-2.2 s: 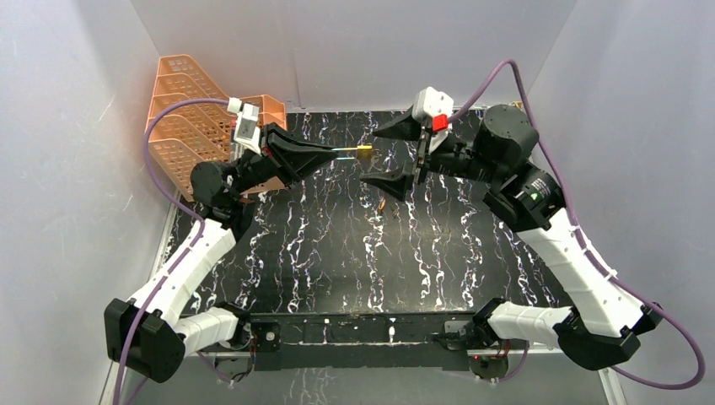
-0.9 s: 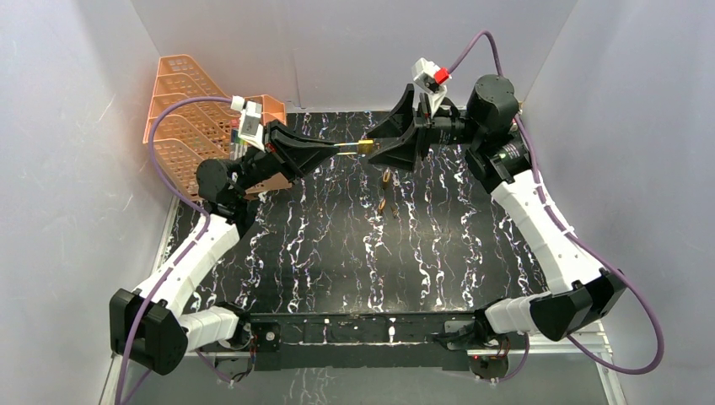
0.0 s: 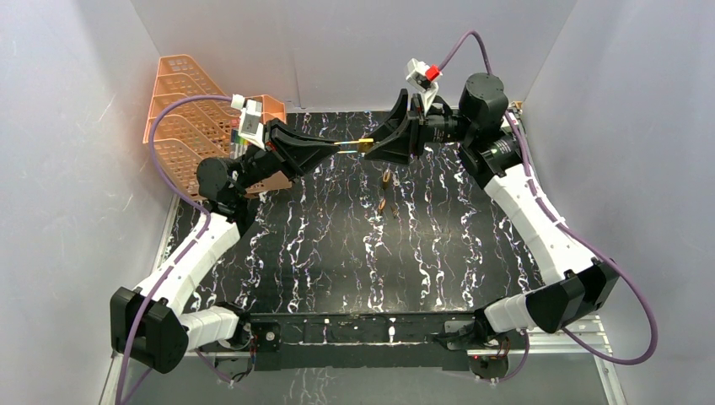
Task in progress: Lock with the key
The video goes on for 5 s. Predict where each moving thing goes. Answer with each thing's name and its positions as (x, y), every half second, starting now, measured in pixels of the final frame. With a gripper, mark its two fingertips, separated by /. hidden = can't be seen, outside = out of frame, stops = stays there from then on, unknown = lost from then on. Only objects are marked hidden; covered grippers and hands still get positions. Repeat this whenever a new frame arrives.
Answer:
long-shackle brass padlock: (356, 147) (356, 148) (365, 151) (379, 155) stops
robot's left gripper: (339, 142)/(339, 144) (339, 142)/(339, 144) (340, 135)/(338, 171) (346, 161)/(338, 185) (357, 157)/(350, 177) (366, 164)/(362, 173) (366, 162)/(364, 166) (367, 160)/(366, 163) stops
robot's right gripper: (363, 154)/(362, 140) (362, 149)/(362, 148) (377, 149)/(377, 148) (390, 155)/(390, 153) stops

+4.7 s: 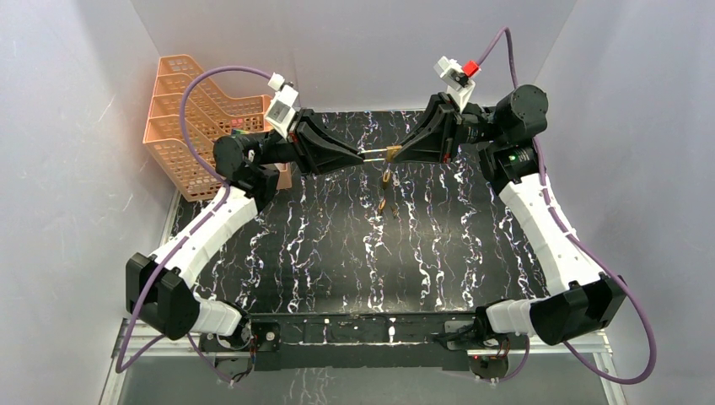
long-shackle brass padlock: (382, 154) (381, 153) (382, 154) (383, 152) (382, 149) (378, 149) (375, 153) (372, 157) (370, 156) (368, 154) (365, 152)
robot's left gripper: (367, 155)/(366, 158) (367, 154)/(366, 157) (370, 157)/(369, 159) (376, 158)/(376, 161) (382, 148)/(381, 151) (377, 151)/(377, 154) (367, 159)/(367, 161) (364, 159)/(364, 161) (359, 157)/(359, 159) (355, 153)/(355, 155) (354, 152)/(354, 154)
robot's right gripper: (389, 156)/(389, 154) (388, 156)/(387, 155) (388, 157)/(388, 155) (389, 157)/(389, 155) (378, 150)/(377, 148) (378, 154)/(378, 152) (375, 159)/(375, 157) (377, 158)/(377, 156) (379, 155)/(379, 153) (387, 159)/(388, 138) (391, 166)/(393, 137)

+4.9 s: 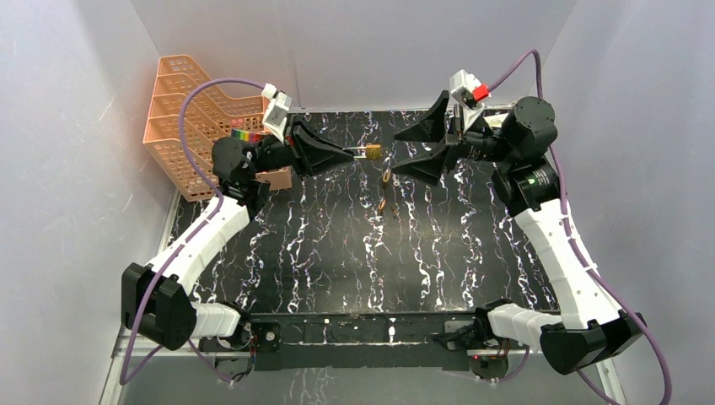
long-shackle brass padlock: (365, 152) (365, 151) (366, 151) (366, 151) (366, 151) (366, 150) (365, 152) (359, 150) (356, 153) (352, 157) (356, 173)
small metal key: (384, 153) (384, 152) (385, 152) (385, 152) (385, 152) (385, 151) (385, 153) (387, 152) (390, 150) (396, 148) (404, 152)
robot's left gripper: (354, 152)/(354, 154) (354, 151)/(354, 153) (354, 151)/(354, 153) (356, 151)/(356, 153) (356, 151)/(356, 153) (356, 151)/(356, 152) (354, 151)/(354, 153) (349, 150)/(349, 152) (345, 152)/(345, 154) (339, 157)/(340, 159) (360, 179)/(361, 180)
robot's right gripper: (391, 166)/(393, 136) (389, 164)/(391, 141) (388, 159)/(389, 142) (386, 157)/(386, 148) (386, 149)/(386, 149) (386, 150)/(386, 150) (387, 151)/(387, 151) (390, 151)/(390, 151) (396, 149)/(396, 149) (401, 149)/(401, 149) (409, 146)/(409, 146)

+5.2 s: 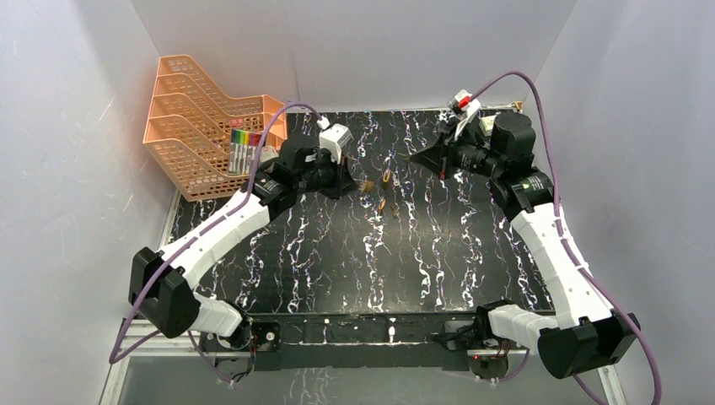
long-shackle brass padlock: (362, 186) (360, 211) (367, 224) (371, 233) stops
small metal key: (408, 157) (412, 173) (420, 204) (419, 215) (419, 217) stops
robot's left gripper: (357, 186)/(359, 187) (356, 210)/(357, 211) (363, 221)/(365, 222) (367, 232)/(368, 233) (370, 229)/(372, 230) (367, 226)/(369, 227) (368, 227)/(370, 227) (370, 229)/(372, 230) (370, 229)/(372, 230) (367, 229)/(374, 231) (364, 228)/(377, 233)
robot's right gripper: (410, 156)/(410, 156) (414, 170)/(414, 170) (421, 200)/(421, 200) (422, 210)/(422, 210) stops

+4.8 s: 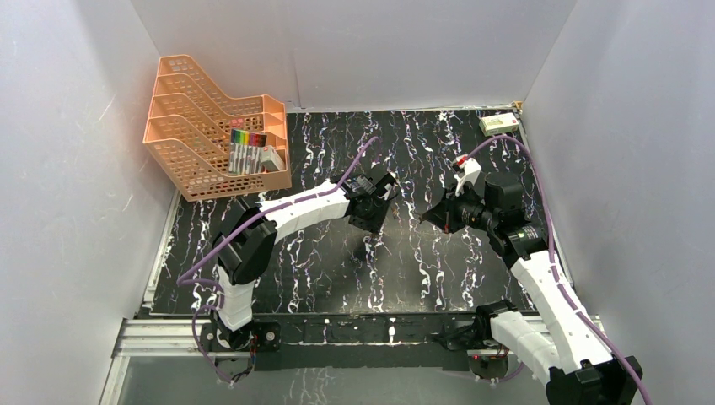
small metal key: (419, 222) (418, 225) (417, 226) (416, 229) (407, 236) (399, 240) stops
robot's left gripper: (365, 228)/(376, 232) (366, 220)/(387, 228) (354, 203)/(378, 208) (329, 200)/(360, 203) (323, 203)/(354, 206) (318, 205)/(349, 207) (313, 203)/(344, 205) (310, 205)/(340, 208) stops
robot's right gripper: (423, 214)/(423, 214) (421, 219)/(421, 219) (419, 220)/(419, 220) (419, 224)/(419, 224) (410, 231)/(410, 231) (399, 237)/(399, 237) (396, 237)/(396, 237) (394, 238)/(394, 238) (392, 237)/(396, 236) (393, 214)/(398, 212) (394, 217)/(397, 216)

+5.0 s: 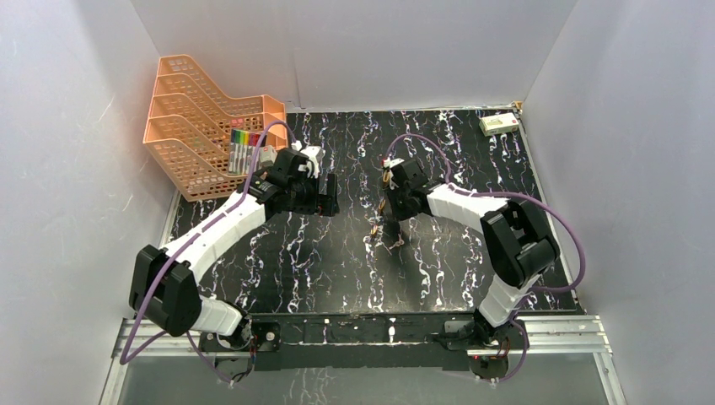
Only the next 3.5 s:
robot's left gripper: (307, 207)/(338, 210) (304, 207)/(335, 210) (302, 208)/(333, 211) (301, 207)/(332, 210) (299, 206)/(330, 209) (296, 204)/(327, 206) (282, 188)/(314, 189) (281, 187)/(313, 187)
robot's right gripper: (394, 217)/(397, 216) (388, 215)/(391, 214) (385, 209)/(387, 209) (382, 209)/(384, 209) (381, 207)/(386, 206) (372, 192)/(397, 185) (393, 195)/(421, 191) (399, 195)/(427, 193)

